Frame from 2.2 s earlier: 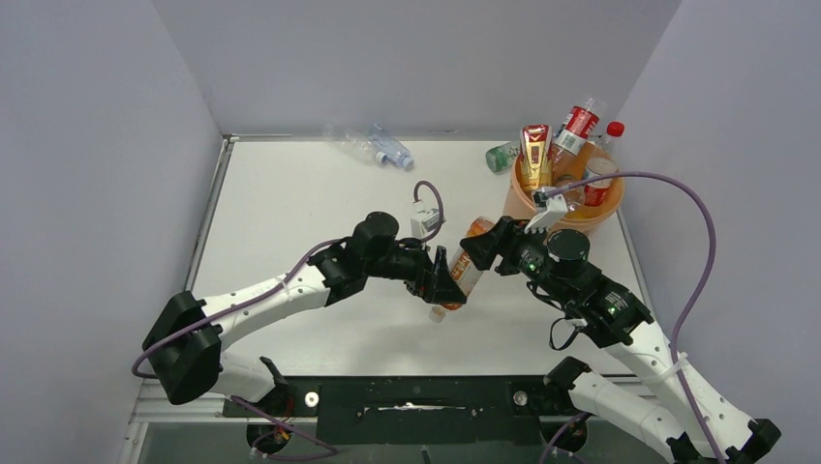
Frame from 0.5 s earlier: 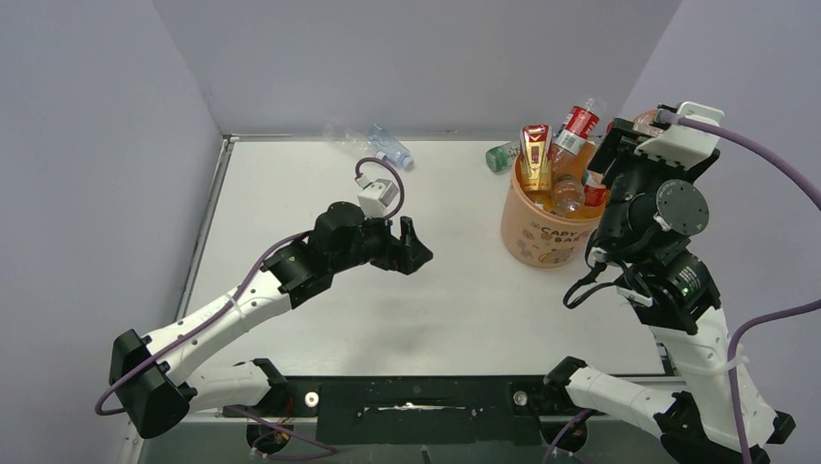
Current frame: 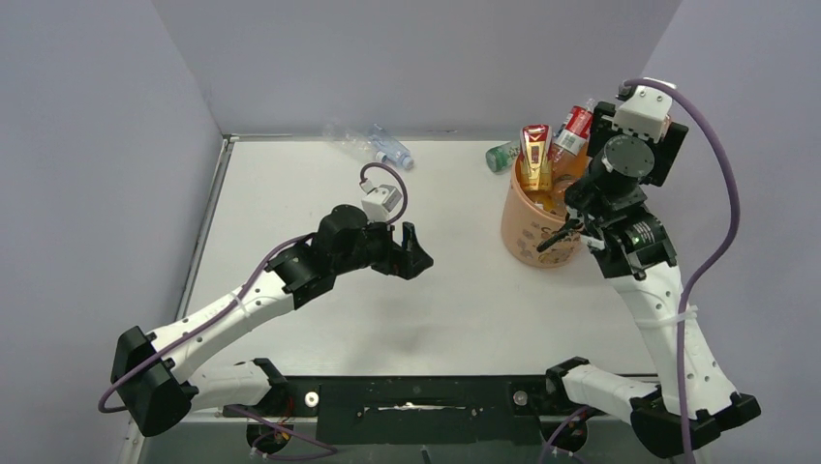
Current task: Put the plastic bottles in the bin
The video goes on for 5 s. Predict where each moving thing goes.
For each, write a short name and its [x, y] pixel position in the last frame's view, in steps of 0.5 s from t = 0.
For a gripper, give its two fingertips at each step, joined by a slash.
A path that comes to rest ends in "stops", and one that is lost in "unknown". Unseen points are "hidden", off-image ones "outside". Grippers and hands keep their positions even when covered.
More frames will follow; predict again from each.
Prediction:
robot's left gripper: [405, 251]/[431, 260] [402, 253]/[428, 262] [401, 255]/[427, 265] [401, 256]/[427, 265] [383, 227]/[412, 228] [339, 189]/[366, 176] [328, 177]/[352, 161] [326, 166]/[348, 148] [331, 157]/[348, 137] [342, 157]/[354, 136] [352, 149]/[360, 133]
robot's right gripper: [629, 128]/[665, 139] [606, 145]/[637, 154] [588, 173]/[616, 181] [580, 168]/[625, 180] [594, 147]/[643, 163] [510, 192]/[547, 192] [415, 280]/[446, 263] [401, 287]/[430, 271] stops

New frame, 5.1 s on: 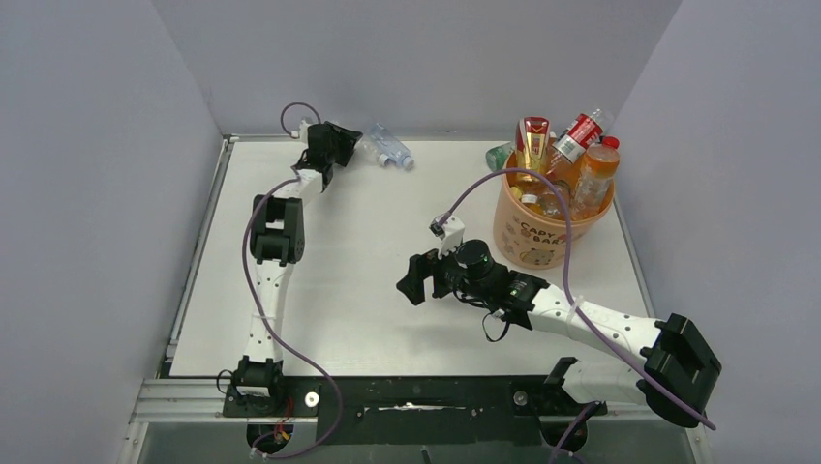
clear plastic bottle: [357, 145] [355, 168] [380, 163] [436, 144] [488, 136] [527, 128] [547, 125] [563, 131] [565, 140] [561, 148] [549, 146]
robot's left gripper: [355, 147]/[359, 136] [353, 171]/[357, 161] [364, 168]/[371, 160] [430, 147]/[441, 144] [501, 129]/[513, 132] [531, 132]/[543, 139] [545, 118]/[558, 129] [559, 125]/[573, 137] [569, 145]/[585, 163] [554, 163]/[575, 185] [538, 167]/[561, 190]
robot's right gripper: [399, 284]/[427, 269] [400, 287]/[428, 271] [411, 230]/[446, 217] [502, 180]/[547, 187] [534, 163]/[583, 175] [545, 156]/[595, 166] [543, 156]/[592, 162] [539, 156]/[588, 160] [536, 157]/[585, 159] [534, 158]/[582, 160] [529, 157]/[578, 160]

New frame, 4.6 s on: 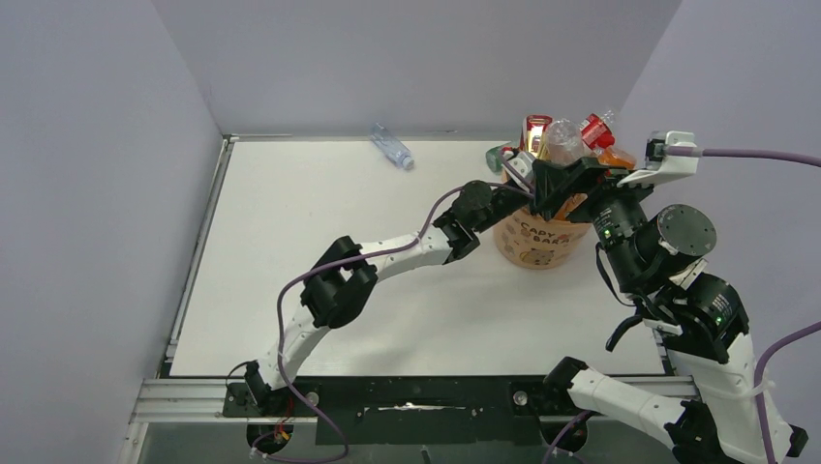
clear plastic bottle: [561, 150] [544, 145] stops
blue-tinted water bottle: [391, 146] [391, 146] hidden hidden [391, 146] [391, 146] [389, 149] [386, 163] [413, 181] [452, 201] [469, 216]
robot's left gripper: [552, 164]/[573, 186] [534, 167]/[557, 189] [481, 135]/[514, 154] [394, 112]/[426, 109] [375, 129]/[401, 120] [374, 151]/[397, 139] [381, 155]/[395, 146] [376, 174]/[386, 168] [414, 186]/[423, 185] [447, 210]/[452, 214] [460, 220]/[466, 225]
robot's right gripper: [534, 158]/[582, 160] [528, 157]/[576, 159] [515, 157]/[563, 158] [482, 157]/[528, 154] [453, 164]/[497, 158] [448, 172]/[490, 166] [453, 176]/[494, 170] [458, 175]/[499, 170] [473, 164]/[512, 164] [465, 180]/[496, 180] [468, 185]/[500, 187]

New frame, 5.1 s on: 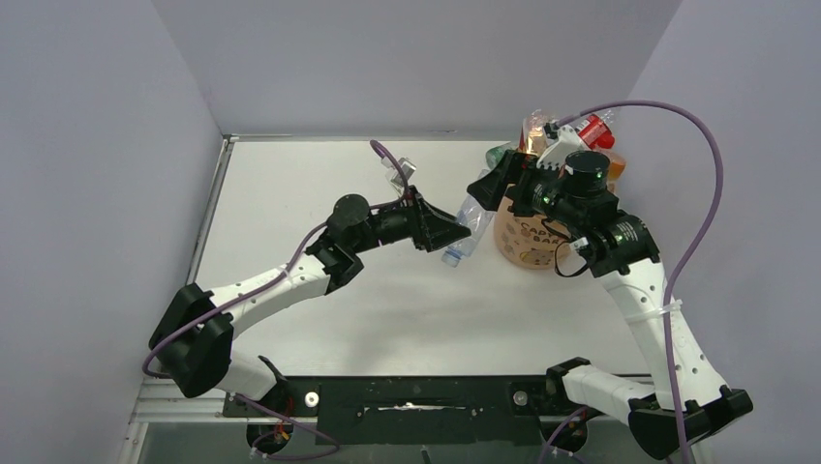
orange drink bottle: [598, 183] [598, 183] [594, 185] [593, 186] [592, 186] [592, 186] [579, 186] [574, 186] [560, 193] stops
clear plastic bottle: [540, 144] [540, 144] [544, 144] [547, 145] [547, 146] [546, 146] [534, 146] [530, 149] [529, 158] stops
blue-tinted water bottle: [472, 218] [478, 224] [557, 165] hidden hidden [640, 153] [621, 166] [609, 167] [591, 167] stops
gold and red bottle: [532, 154] [532, 154] [532, 154] [532, 154] [532, 154] [530, 153] [519, 153] stops
clear bottle with red label: [584, 140] [584, 140] [584, 140] [584, 140] [583, 139] [580, 138] [571, 136] [571, 136] [562, 131] [567, 134] [570, 137]
robot's left gripper: [464, 223]/[469, 229] [469, 228]/[476, 237] [448, 208]/[463, 219] [432, 203]/[447, 213] [427, 206]/[442, 215] [423, 204]/[436, 213] [422, 207]/[435, 217] [423, 212]/[435, 221] stops
robot's right gripper: [470, 187]/[502, 190] [480, 196]/[497, 197] [548, 129]/[573, 132] [661, 99]/[689, 114] [716, 113]/[739, 131] [673, 124]/[693, 138] [650, 130]/[669, 142] [632, 136]/[653, 146] [591, 139]/[612, 145] [587, 155]/[609, 161] [582, 160]/[623, 173]

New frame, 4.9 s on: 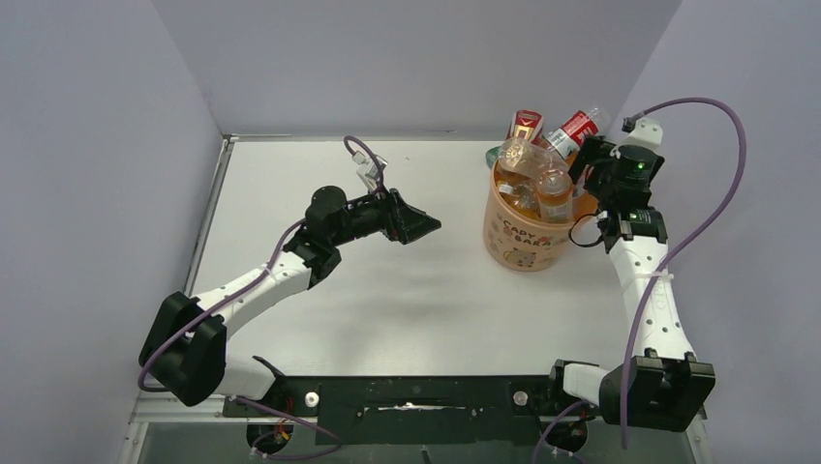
orange drink bottle: [554, 196] [554, 196] [554, 196] [554, 196] [548, 195] [516, 192] [478, 189] [438, 184] [420, 183] stops
clear plastic bottle: [529, 160] [535, 162] [535, 162] [535, 162] [531, 161] [507, 157] [468, 153] [427, 150] [408, 150] stops
blue-tinted water bottle: [590, 170] [593, 169] [595, 169] [595, 169] [590, 168] [561, 162] [523, 156] [478, 151] [459, 149] stops
orange bin: [540, 211] [540, 211] [540, 211] [540, 211] [536, 210] [510, 204] [474, 199] [437, 195] [418, 194] stops
gold and red bottle: [520, 147] [520, 147] [520, 147] [520, 147] [515, 146] [488, 139] [450, 135] [409, 133] [389, 133] stops
clear bottle with red label: [570, 137] [570, 137] [570, 137] [570, 137] [565, 136] [539, 132] [499, 127] [457, 122] [435, 121] stops
robot's left gripper: [427, 215]/[439, 222] [429, 215]/[440, 222] [428, 215]/[440, 222] [423, 215]/[435, 223] [419, 216]/[432, 223] [385, 221]/[400, 220] [376, 228]/[392, 224] [355, 222]/[372, 216] [345, 224]/[362, 216] [340, 226]/[356, 218] [333, 224]/[348, 215]
robot's right gripper: [579, 164]/[620, 176] [628, 156]/[666, 181] [645, 181]/[677, 213] [642, 218]/[660, 253] [597, 207]/[612, 236] [565, 201]/[581, 226] [521, 190]/[538, 211] [485, 174]/[504, 192] [478, 171]/[502, 188] [503, 147]/[527, 168] [501, 149]/[520, 172]

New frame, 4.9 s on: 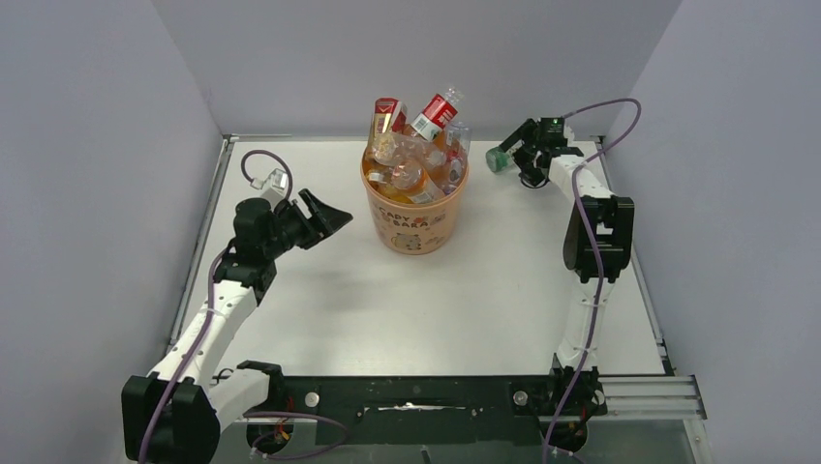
green-label bottle: [518, 151] [518, 151] [518, 151] [519, 150] [526, 147] [532, 145] [504, 128] [476, 111] [461, 107] [448, 116] [437, 128]
robot's left gripper: [334, 224]/[349, 216] [329, 224]/[343, 215] [325, 224]/[338, 214] [325, 225]/[337, 216] [325, 224]/[337, 215] [321, 226]/[333, 219] [319, 233]/[331, 225] [320, 233]/[333, 225] stops
robot's right gripper: [501, 150]/[520, 173] [502, 144]/[518, 169] [497, 147]/[511, 173] [498, 146]/[508, 168] [500, 165]/[507, 181] [508, 160]/[520, 175] [483, 155]/[504, 161] [465, 165]/[490, 162] [454, 160]/[478, 155] [439, 172]/[462, 165] [433, 177]/[463, 167]

